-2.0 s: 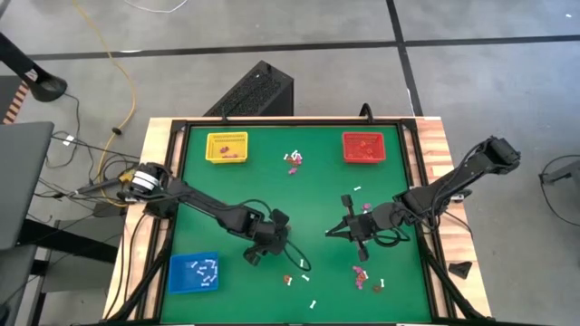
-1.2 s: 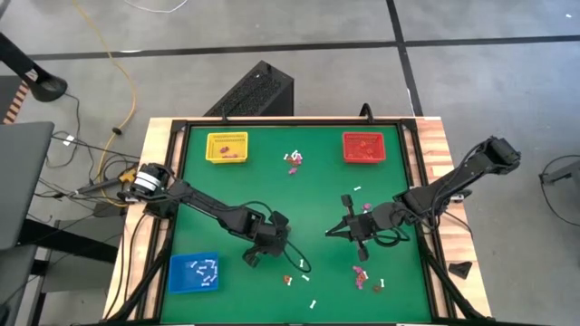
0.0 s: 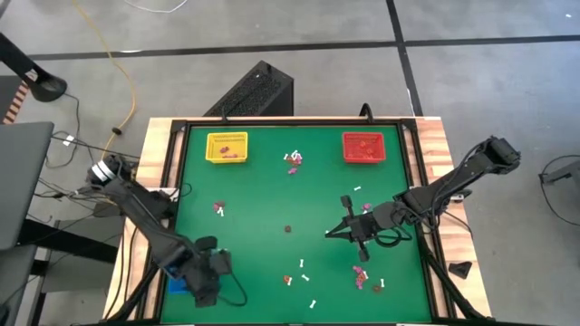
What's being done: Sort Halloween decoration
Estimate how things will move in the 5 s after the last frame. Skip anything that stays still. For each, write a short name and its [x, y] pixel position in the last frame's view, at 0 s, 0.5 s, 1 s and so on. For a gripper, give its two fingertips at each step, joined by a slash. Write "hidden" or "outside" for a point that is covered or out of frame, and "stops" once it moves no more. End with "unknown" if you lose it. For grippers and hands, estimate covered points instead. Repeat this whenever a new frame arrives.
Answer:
robot's left gripper: [220, 276]/[220, 276] [205, 259]/[206, 263] [240, 253]/[241, 262] [298, 270]/[294, 278] [313, 279]/[309, 286] [307, 276]/[304, 281] [303, 272]/[303, 272] [275, 266]/[275, 266] [219, 269]/[219, 269] [203, 265]/[204, 265] [205, 259]/[206, 267]

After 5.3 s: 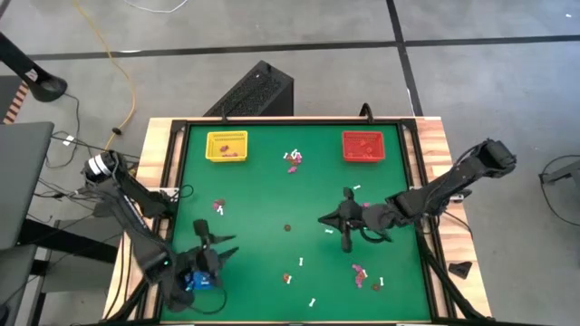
white toy bone: [298, 157] [298, 157] [298, 157] hidden hidden hidden [290, 158] [245, 169] [240, 163] stops
white toy bone: [294, 155] [294, 155] [294, 155] hidden hidden [285, 140] [284, 139] hidden hidden hidden [284, 139]
orange toy pumpkin: [295, 163] [295, 163] [295, 163] hidden hidden [272, 185] stops
robot's left gripper: [239, 237]/[241, 247] [270, 225]/[269, 235] [264, 210]/[264, 219] [245, 198]/[246, 208] [232, 202]/[231, 212] [233, 203]/[232, 213] [234, 203]/[232, 212] [233, 196]/[232, 205] [233, 197]/[232, 206] stops
robot's right gripper: [319, 220]/[319, 219] [307, 185]/[307, 184] [295, 159]/[300, 155] [298, 157]/[304, 153] [295, 160]/[300, 158] [296, 159]/[298, 158] [291, 163]/[292, 161] [240, 154]/[241, 152] [232, 147]/[235, 143] [243, 160]/[247, 153] [282, 187]/[284, 178]

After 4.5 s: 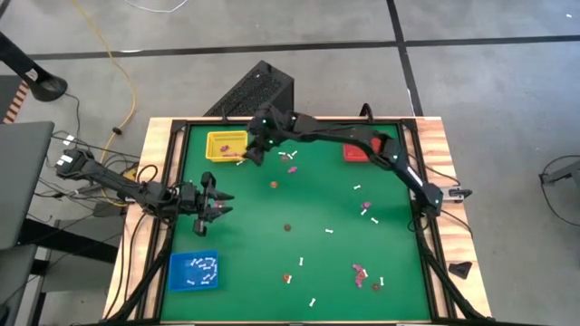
white toy bone: [295, 153] hidden [295, 153] [295, 153] [294, 155] [292, 161] [262, 203] [220, 261] [207, 261] stops
robot's left gripper: [233, 199]/[232, 208] [236, 200]/[235, 209] [236, 194]/[236, 203] [236, 195]/[237, 204] [236, 194]/[237, 203] [236, 194]/[237, 202] [236, 192]/[237, 200] [225, 172]/[230, 178] [226, 173]/[230, 179] [228, 176]/[232, 183] [234, 186]/[235, 194]
robot's right gripper: [243, 160]/[247, 153] [282, 187]/[284, 178] [297, 162]/[299, 154] [295, 158]/[295, 150] [298, 156]/[297, 153] [300, 156]/[300, 156] [266, 203]/[266, 203] [222, 263]/[222, 262] [207, 266]/[207, 264] [251, 242]/[250, 239] [325, 223]/[324, 221]

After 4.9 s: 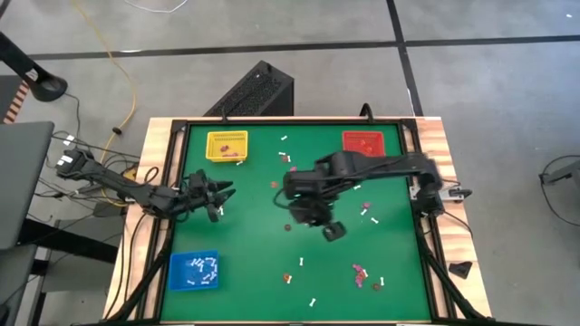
robot's left gripper: [233, 183]/[235, 190] [250, 195]/[251, 203] [305, 219]/[304, 229] [330, 228]/[328, 236] [331, 229]/[329, 237] [326, 228]/[325, 234] [326, 231]/[326, 231] [293, 243]/[293, 244] [224, 265]/[224, 265] [198, 272]/[198, 272] [216, 264]/[216, 264]
robot's right gripper: [314, 227]/[312, 224] [341, 211]/[341, 208] [346, 212]/[346, 210] [349, 219]/[349, 216] [346, 216]/[346, 213] [343, 212]/[343, 209] [343, 213]/[342, 210] [342, 213]/[342, 210] [340, 212]/[340, 209] stops

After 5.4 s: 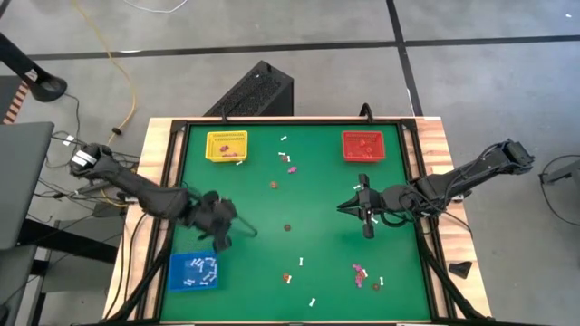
orange toy pumpkin: hidden hidden hidden hidden hidden hidden [277, 194] [327, 175] [353, 149] [355, 149] [362, 150]
robot's left gripper: [232, 224]/[232, 224] [222, 199]/[223, 200] [224, 192]/[227, 198] [222, 200]/[225, 205] [224, 202]/[226, 207] [232, 204]/[233, 206] [274, 192]/[275, 192] [327, 174]/[327, 174] [355, 149]/[355, 149] [354, 145]/[357, 149] [351, 139]/[354, 147]
robot's right gripper: [338, 211]/[338, 208] [338, 211]/[338, 208] [337, 214]/[337, 211] [336, 215]/[336, 212] [335, 215]/[335, 212] [335, 215]/[334, 212] [335, 215]/[334, 212] [335, 215]/[335, 212] [348, 218]/[348, 215] stops

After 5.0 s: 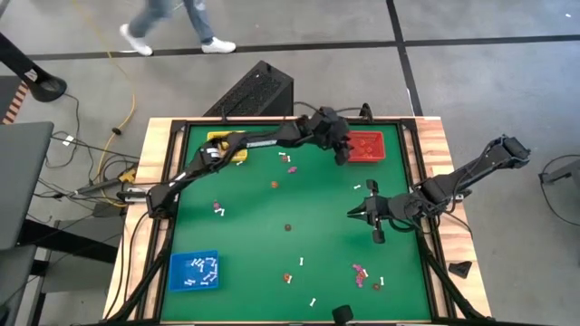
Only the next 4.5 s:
robot's left gripper: [351, 139]/[354, 147] [299, 138]/[301, 148] [268, 161]/[272, 172] [262, 204]/[264, 214] [260, 207]/[262, 218] [260, 207]/[262, 218] [260, 207]/[262, 218] [260, 207]/[262, 218] [257, 207]/[258, 218] [276, 224]/[276, 235]
robot's right gripper: [348, 217]/[348, 214] [343, 219]/[343, 216] [340, 220]/[339, 217] [344, 219]/[344, 217] [371, 214]/[372, 212] [376, 218]/[380, 212] [371, 225]/[376, 220] [370, 224]/[370, 223] [340, 228]/[340, 227] [340, 227]/[340, 226]

